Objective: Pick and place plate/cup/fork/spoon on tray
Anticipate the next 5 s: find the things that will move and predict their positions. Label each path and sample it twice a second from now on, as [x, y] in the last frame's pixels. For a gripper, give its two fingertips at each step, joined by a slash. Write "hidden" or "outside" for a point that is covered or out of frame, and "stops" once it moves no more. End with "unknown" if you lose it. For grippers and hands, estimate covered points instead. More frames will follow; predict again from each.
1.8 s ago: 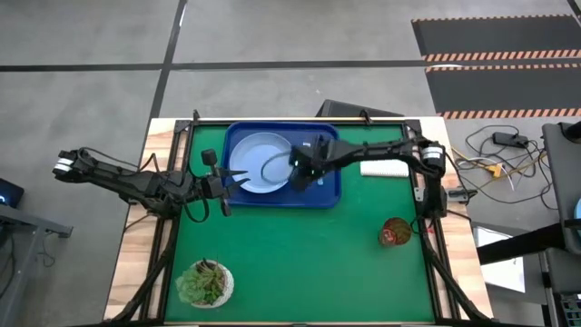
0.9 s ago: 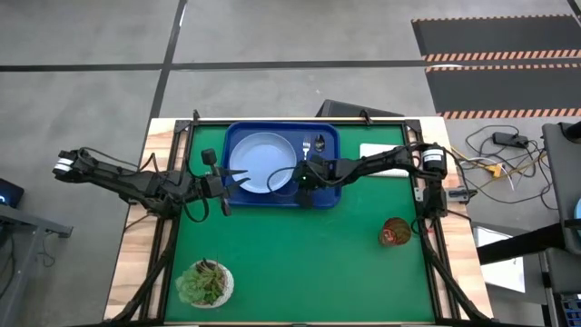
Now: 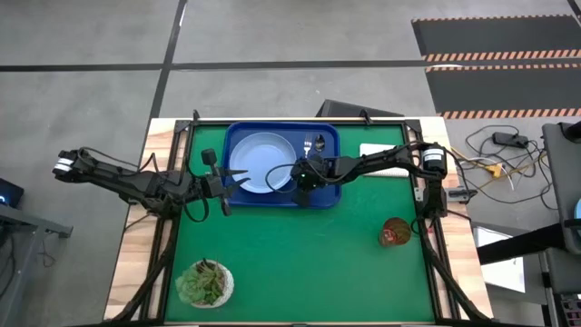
right gripper: [299, 169]/[310, 169] [321, 194]/[332, 191] [343, 219]/[354, 213] [366, 236]/[380, 226] [381, 241]/[400, 226] [380, 242]/[400, 225] [381, 241]/[400, 226] [381, 237]/[399, 222] [357, 214]/[377, 204] [314, 162]/[336, 161] [297, 140]/[319, 144]

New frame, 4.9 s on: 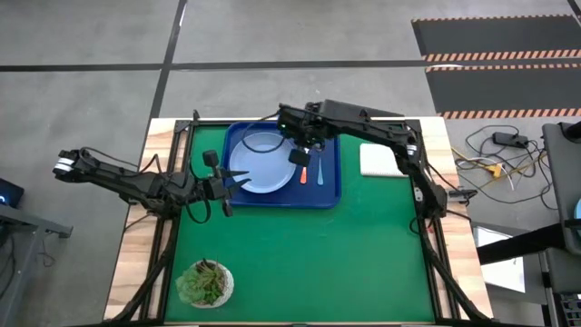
left gripper: [250, 172]/[251, 180] [248, 170]/[250, 178] [248, 169]/[250, 177] [248, 169]/[250, 177] [248, 169]/[250, 177] [248, 169]/[250, 177] [248, 177]/[250, 184] [249, 184]/[250, 191] stops
right gripper: [298, 142]/[320, 145] [294, 135]/[316, 139] [290, 130]/[311, 134] [287, 131]/[309, 135] [285, 131]/[310, 136] [285, 126]/[310, 132] [285, 171]/[299, 177] [285, 216]/[287, 223] [289, 210]/[290, 216] [296, 187]/[301, 192] [305, 161]/[314, 163]

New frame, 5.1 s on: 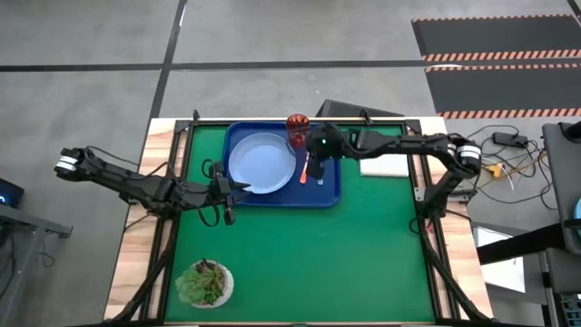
right gripper: [307, 155]/[317, 157] [314, 155]/[324, 157] [315, 157]/[325, 159] [315, 159]/[325, 161] [315, 161]/[325, 162] [317, 162]/[323, 163] [319, 162]/[323, 163] [321, 162]/[326, 163] [322, 163]/[328, 164] [321, 163]/[329, 164] [307, 165]/[316, 167]

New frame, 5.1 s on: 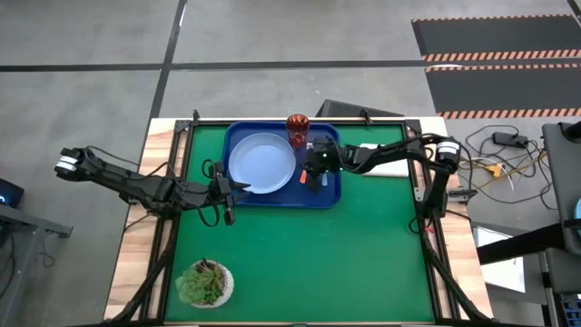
left gripper: [251, 185]/[252, 193] [251, 185]/[252, 193] [251, 185]/[252, 193] [251, 185]/[252, 193] [251, 185]/[252, 193] [251, 185]/[252, 193] [251, 185]/[252, 193] [250, 185]/[251, 193] [238, 188]/[238, 196] [234, 189]/[234, 197] [232, 190]/[232, 198]
right gripper: [303, 166]/[313, 168] [301, 167]/[310, 169] [307, 169]/[312, 169] [311, 169]/[316, 170] [310, 166]/[319, 168] [311, 161]/[321, 163] [312, 158]/[322, 160] [313, 166]/[322, 169] [329, 190]/[332, 192] [345, 194]/[345, 197] [359, 193]/[359, 195]

